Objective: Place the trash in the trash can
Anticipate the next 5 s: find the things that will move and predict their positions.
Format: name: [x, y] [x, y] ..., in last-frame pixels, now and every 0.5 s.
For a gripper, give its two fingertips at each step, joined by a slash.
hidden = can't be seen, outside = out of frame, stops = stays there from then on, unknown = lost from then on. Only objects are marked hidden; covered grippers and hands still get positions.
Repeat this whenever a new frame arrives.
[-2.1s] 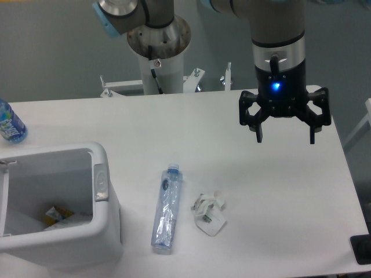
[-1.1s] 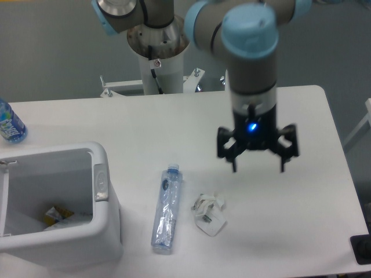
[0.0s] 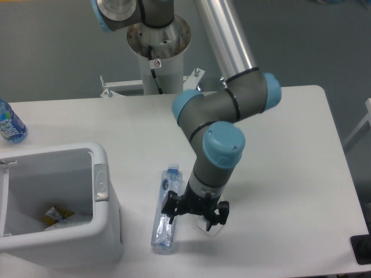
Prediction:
clear plastic bottle: [167, 209] [167, 209] [167, 209] [167, 209] [167, 209] [180, 211] [170, 204] [153, 194] [116, 190] [49, 197] [57, 209]
gripper: [207, 227]/[173, 221] [191, 236]/[158, 229] [181, 239]/[149, 232] [177, 238]/[149, 232] [173, 238]/[154, 233] [182, 243]/[162, 239] [224, 234]/[197, 231] [208, 221]/[173, 218] [127, 213]/[89, 205] [39, 224]/[5, 211] [39, 229]/outside

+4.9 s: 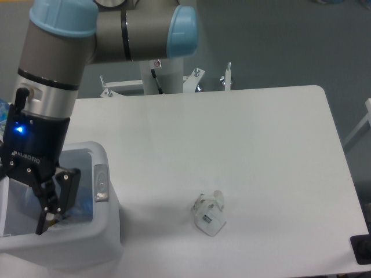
clear plastic bottle: [57, 207] [60, 218] [58, 222] stops
crumpled white wrapper: [209, 214] [209, 214] [209, 214] [209, 214] [209, 214] [210, 214] [219, 219] [218, 221] [164, 208] [109, 197] [57, 199]
gripper: [37, 231]/outside [88, 205]/[31, 189] [215, 184]/[173, 183] [227, 195]/[195, 185] [221, 212]/[191, 201] [218, 215]/[193, 204] [209, 214]/[207, 213] [214, 221]/[212, 220] [191, 229]/[188, 229] [91, 188]/[85, 187] [55, 187]/[19, 177]

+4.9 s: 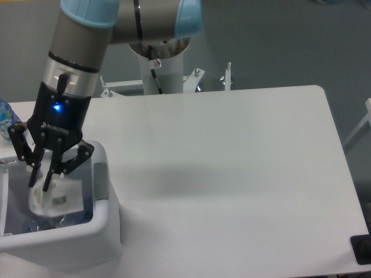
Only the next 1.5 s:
crumpled white wrapper: [56, 196] [60, 207] stops
gripper: [47, 186]/[25, 180] [87, 190]/[36, 178] [240, 168]/[191, 178] [264, 134]/[220, 132]

